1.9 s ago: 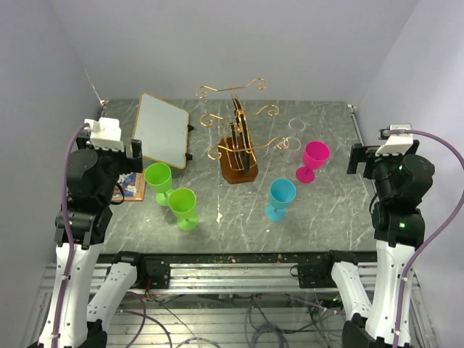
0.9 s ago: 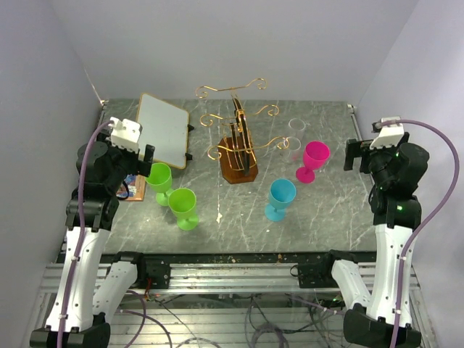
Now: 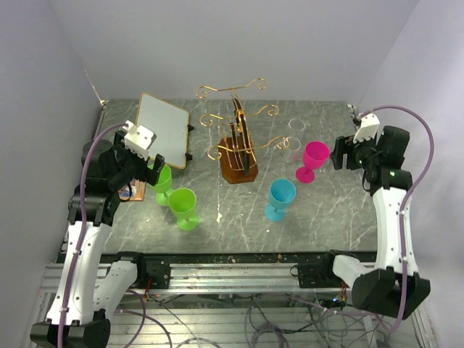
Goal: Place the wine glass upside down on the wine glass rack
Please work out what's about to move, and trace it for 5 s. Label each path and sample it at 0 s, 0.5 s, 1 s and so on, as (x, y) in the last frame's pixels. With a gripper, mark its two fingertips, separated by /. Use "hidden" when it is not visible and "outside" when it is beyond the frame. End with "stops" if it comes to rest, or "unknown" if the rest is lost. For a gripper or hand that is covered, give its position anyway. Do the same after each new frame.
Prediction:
pink wine glass: (312, 160) (312, 160) (312, 160) (331, 142) (322, 111) (293, 78) (257, 85) (253, 87) (226, 84) (196, 81) (177, 84)
robot's left gripper: (139, 147)/(164, 162) (140, 147)/(164, 162) (140, 147)/(164, 162) (139, 145)/(164, 160) (144, 123)/(169, 135) (163, 104)/(181, 110) (200, 96)/(213, 101) (216, 97)/(221, 98) (221, 94)/(221, 94) (175, 81)/(175, 81) (115, 72)/(115, 72)
robot's right gripper: (331, 155)/(351, 150) (328, 147)/(342, 145) (324, 148)/(328, 147) (335, 141)/(336, 141) (361, 92)/(362, 91) (319, 68)/(320, 68) (279, 72)/(280, 71) (275, 74)/(275, 74) (274, 78)/(276, 77) (280, 89)/(303, 70) (284, 134)/(307, 116)

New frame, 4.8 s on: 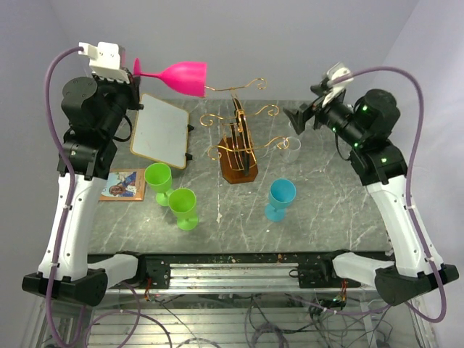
pink wine glass: (176, 78) (178, 92) (179, 107) (189, 114) (203, 112) (211, 112) (212, 107) (209, 109) (206, 111) (205, 113) (205, 115)
robot's left gripper: (138, 76)/(138, 76) (110, 72)/(110, 72) (155, 88)/(155, 88) (187, 91)/(187, 91) (203, 91)/(203, 91) (213, 91)/(213, 91) (212, 85)/(212, 85) (207, 87)/(207, 87) (204, 88)/(204, 88) (201, 93)/(201, 93) (203, 95)/(203, 95)
robot's right gripper: (284, 107)/(310, 87) (299, 137)/(325, 121) (295, 149)/(318, 133) (294, 151)/(317, 135) (295, 151)/(318, 135) (298, 150)/(321, 135) stops

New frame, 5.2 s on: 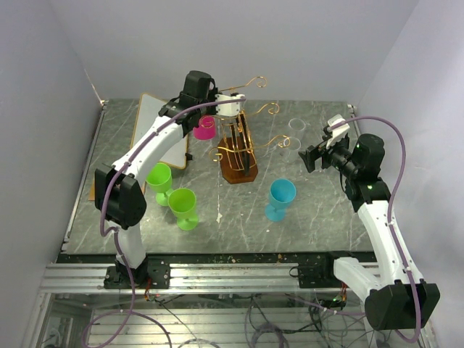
green wine glass: (160, 183) (160, 183) (160, 183) (160, 183) (160, 183) (160, 183) (160, 183) (160, 183) (160, 183) (160, 183) (155, 169)
robot's left gripper: (204, 96)/(204, 96) (205, 97)/(205, 98) (204, 98)/(204, 101) (201, 101)/(202, 106) (199, 93)/(201, 108) (192, 95)/(195, 118) (161, 109)/(177, 132) (138, 156)/(152, 168) (147, 165)/(156, 172) (151, 171)/(154, 174) (146, 164)/(146, 164)

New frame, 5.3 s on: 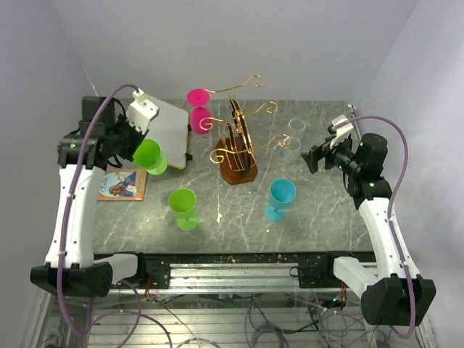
green wine glass: (150, 157) (165, 117) (199, 87) (223, 80) (226, 81) (227, 82) (239, 81) (260, 76) (276, 69) (287, 79) (281, 92)
robot's left gripper: (139, 145)/(139, 145) (143, 107)/(143, 107) (182, 76)/(182, 76) (205, 72)/(205, 72) (207, 73)/(207, 73) (208, 73)/(208, 73) (203, 69)/(217, 81) (182, 65)/(207, 83) (152, 69)/(182, 86) (135, 76)/(166, 92) (131, 81)/(162, 96)
robot's right gripper: (302, 153)/(325, 139) (305, 123)/(328, 107) (282, 98)/(297, 84) (253, 96)/(263, 87) (251, 91)/(254, 89) (252, 89)/(253, 89) (263, 84)/(263, 84) (290, 78)/(290, 77) (307, 62)/(308, 61) (320, 64)/(321, 64) (301, 74)/(302, 73)

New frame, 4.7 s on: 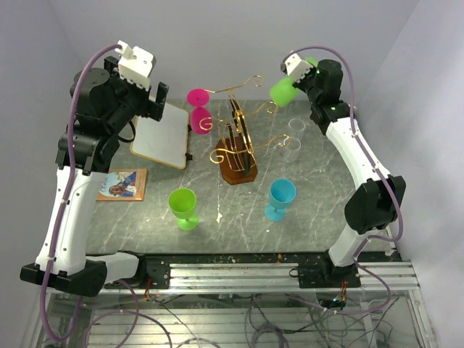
green wine glass: (291, 84) (276, 96) (271, 102) (262, 104) (254, 105) (250, 102) (251, 93) (252, 93) (254, 94) (256, 95) (257, 100)
robot's right gripper: (315, 73)/(315, 72) (294, 77)/(294, 76) (285, 83)/(285, 82) (273, 83)/(273, 82) (263, 83)/(263, 82) (258, 83)/(258, 82) (261, 74)/(261, 73) (264, 73)/(264, 72) (265, 78)/(265, 76) (268, 76)/(268, 75) (268, 82)/(268, 80)

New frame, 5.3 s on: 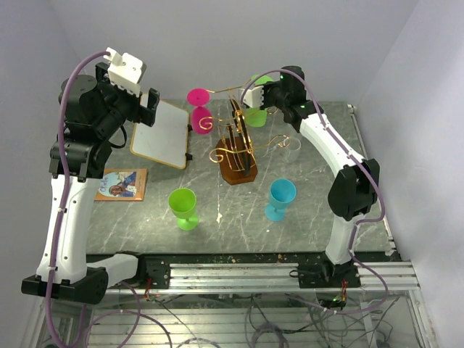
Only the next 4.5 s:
green wine glass: (184, 208) (184, 208) (184, 208) (184, 208) (184, 208) (184, 208) (183, 208) (181, 209) (170, 190) (163, 155)
robot's left gripper: (128, 82)/(159, 98) (129, 84)/(159, 100) (129, 86)/(160, 102) (132, 93)/(161, 110) (153, 121)/(172, 144) (175, 169)/(183, 189) (178, 184)/(182, 196) (180, 193)/(180, 193) (170, 177)/(170, 177) (154, 142)/(154, 142)
robot's right gripper: (267, 84)/(267, 83) (267, 87)/(267, 84) (268, 89)/(268, 82) (272, 92)/(272, 83) (293, 91)/(306, 67) (308, 120)/(331, 99) (313, 124)/(337, 105) (315, 127)/(338, 109) (318, 131)/(342, 112) (319, 142)/(339, 121)

